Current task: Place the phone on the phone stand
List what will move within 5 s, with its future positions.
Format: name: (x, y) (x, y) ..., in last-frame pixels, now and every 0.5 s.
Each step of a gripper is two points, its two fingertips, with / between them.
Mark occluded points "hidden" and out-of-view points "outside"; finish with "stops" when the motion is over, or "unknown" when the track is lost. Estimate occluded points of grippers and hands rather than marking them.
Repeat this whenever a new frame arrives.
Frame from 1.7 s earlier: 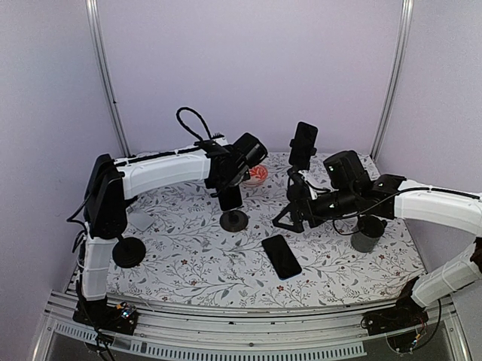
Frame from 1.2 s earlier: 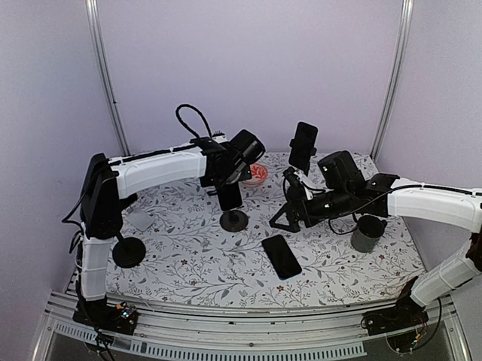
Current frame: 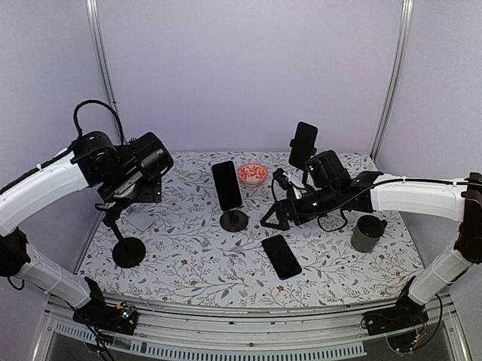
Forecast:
black round-base clamp phone stand: (124, 238) (124, 238) (124, 238) (126, 238) (137, 238) (163, 233) (217, 225) (234, 231) (243, 239) stops
robot's left gripper: (120, 190)/(153, 190) (104, 196)/(137, 201) (105, 203)/(134, 210) (113, 206)/(129, 211) (131, 201)/(140, 203) (158, 197)/(166, 200) (210, 189)/(216, 194) (230, 196)/(235, 202) (251, 207)/(254, 216) (245, 203)/(249, 216) (252, 199)/(259, 224)
robot's right gripper: (262, 223)/(281, 217) (261, 222)/(279, 217) (260, 223)/(279, 217) (260, 224)/(279, 219) (260, 225)/(279, 220) (260, 226)/(279, 221) (260, 226)/(279, 221) (263, 230)/(282, 224) (268, 234)/(289, 229) (273, 239)/(295, 234) (273, 241)/(294, 235)

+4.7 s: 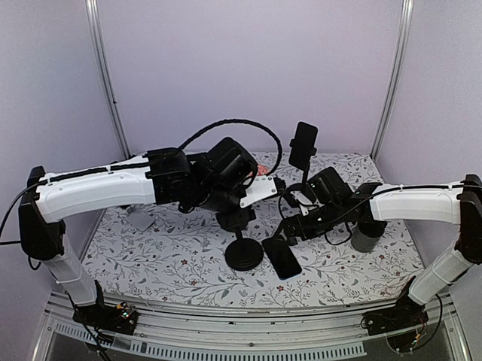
black phone with blue edge: (282, 256) (282, 256) (282, 256) (282, 256) (282, 256) (283, 257) (286, 258) (294, 242) (300, 206) (284, 180) (277, 174)
robot's left gripper: (248, 199)/(253, 217) (255, 199)/(264, 229) (234, 177)/(259, 205) (189, 178)/(215, 182) (181, 174)/(207, 176) (176, 175)/(203, 177) (175, 176)/(202, 178) (184, 171)/(209, 172) (211, 155)/(229, 156) (249, 154)/(263, 155) (264, 158)/(272, 157)
robot's right gripper: (273, 240)/(295, 234) (273, 241)/(294, 236) (286, 233)/(311, 225) (276, 257)/(301, 247) (270, 263)/(296, 253) (272, 267)/(296, 254) (276, 266)/(295, 256) (293, 253)/(313, 244) (292, 208)/(314, 200) (272, 181)/(295, 171) (265, 183)/(289, 173)

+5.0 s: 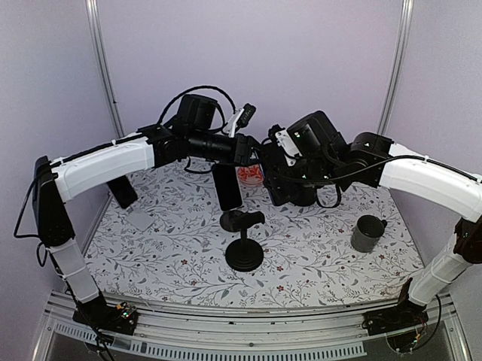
black phone with blue edge: (276, 174) (274, 172) (273, 171) (256, 170) (217, 179) (210, 194) (216, 204) (228, 215) (230, 217) (234, 221) (254, 227)
black round-base clamp phone stand: (244, 243) (244, 243) (244, 243) (244, 243) (244, 243) (245, 247) (246, 249) (246, 249) (246, 249) (246, 250) (246, 253)
robot's left gripper: (265, 158)/(272, 157) (269, 158)/(273, 157) (272, 159)/(273, 158) (254, 158)/(255, 158) (214, 162)/(214, 163) (209, 180)/(208, 180) (218, 193)/(217, 194) (230, 204)/(229, 205) (232, 205)/(232, 206) (236, 211)/(235, 212) (258, 218)/(257, 219)
robot's right gripper: (265, 183)/(288, 173) (263, 181)/(286, 171) (261, 180)/(286, 169) (272, 195)/(293, 183) (258, 214)/(268, 203) (254, 227)/(259, 219) (258, 235)/(262, 227) (258, 236)/(261, 231) (256, 235)/(258, 229) (256, 231)/(257, 228) (258, 236)/(258, 233)

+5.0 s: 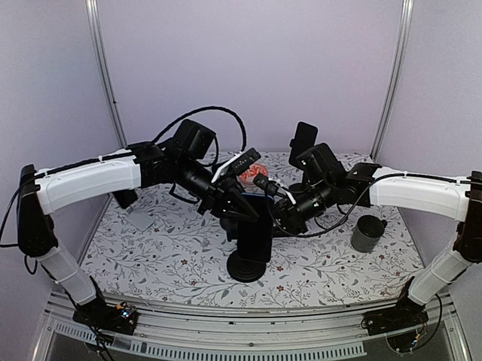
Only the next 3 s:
black phone with blue edge: (255, 228) (254, 227) (242, 228) (233, 226) (235, 223) (240, 222) (244, 221)
black round-base clamp phone stand: (246, 253) (246, 254) (244, 253) (242, 250) (244, 248) (245, 245) (247, 243)
robot's left gripper: (258, 218)/(258, 218) (257, 218)/(257, 219) (246, 218)/(245, 219) (229, 218)/(229, 219) (239, 210)/(239, 211) (246, 211)/(246, 211) (248, 204)/(249, 210)
robot's right gripper: (258, 236)/(258, 233) (258, 237)/(258, 233) (255, 232)/(256, 229) (253, 228)/(254, 225) (253, 225)/(254, 222) (255, 221)/(260, 215) (270, 199)/(282, 192)

